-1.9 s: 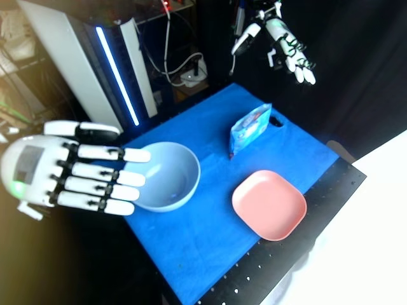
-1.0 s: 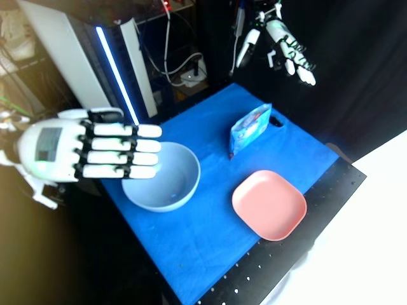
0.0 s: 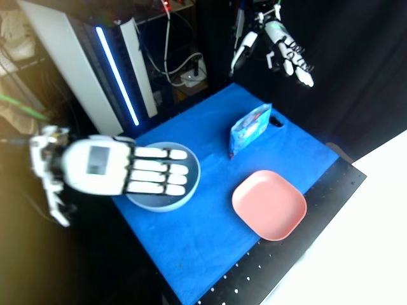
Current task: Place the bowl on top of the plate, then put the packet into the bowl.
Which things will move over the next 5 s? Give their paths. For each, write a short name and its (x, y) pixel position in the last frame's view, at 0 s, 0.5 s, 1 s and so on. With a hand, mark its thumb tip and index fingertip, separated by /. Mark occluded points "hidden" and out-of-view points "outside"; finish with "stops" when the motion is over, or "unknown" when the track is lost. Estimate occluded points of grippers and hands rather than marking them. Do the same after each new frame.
light blue bowl: (161, 177) (161, 178) (153, 183) (155, 189) (166, 175) (195, 184) (247, 182) (273, 182) (272, 187) (276, 196) (277, 194)
left robot hand: (135, 143)/(186, 154) (145, 157)/(176, 173) (151, 147)/(168, 165) (149, 151)/(169, 169) (159, 136)/(180, 155) (182, 141)/(201, 159) (233, 137)/(251, 155) (256, 144)/(270, 158) (260, 148)/(272, 164) (259, 159)/(280, 179) (261, 157)/(288, 169)

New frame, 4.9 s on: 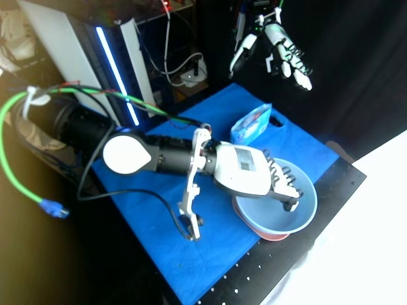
light blue bowl: (276, 196) (281, 188) (281, 188) (281, 188) (281, 188) (281, 188) (281, 188) (281, 188) (281, 188) (281, 188) (284, 191)
blue wet wipes packet: (250, 130) (250, 130) (250, 130) (250, 130) (251, 130) (253, 130) (251, 125) (256, 106) (266, 85) (279, 113) (292, 159)
left robot hand: (263, 158)/(287, 172) (257, 151)/(291, 157) (219, 136)/(259, 147) (182, 120)/(226, 137) (162, 115)/(204, 133) (159, 116)/(198, 132) (158, 121)/(196, 136) (157, 124)/(194, 142) (156, 125)/(193, 146) (157, 128)/(193, 148) (157, 130)/(194, 150)
right robot hand: (231, 72)/(287, 76) (231, 72)/(287, 76) (235, 78)/(293, 84) (238, 85)/(299, 92) (241, 106)/(295, 126) (249, 118)/(277, 145) (254, 111)/(262, 136) (259, 91)/(265, 115) (268, 69)/(277, 94) (282, 91)/(293, 122) (280, 114)/(310, 144)

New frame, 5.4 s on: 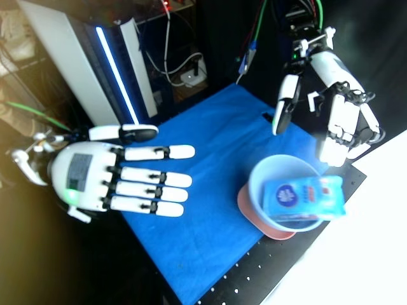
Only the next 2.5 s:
left robot hand: (158, 131)/(194, 151) (157, 131)/(192, 151) (144, 133)/(173, 157) (124, 134)/(144, 164) (116, 131)/(133, 161) (112, 125)/(123, 156)
right robot hand: (276, 133)/(323, 160) (265, 114)/(321, 130) (253, 86)/(314, 93) (241, 61)/(304, 75) (247, 45)/(322, 71) (251, 47)/(327, 71)

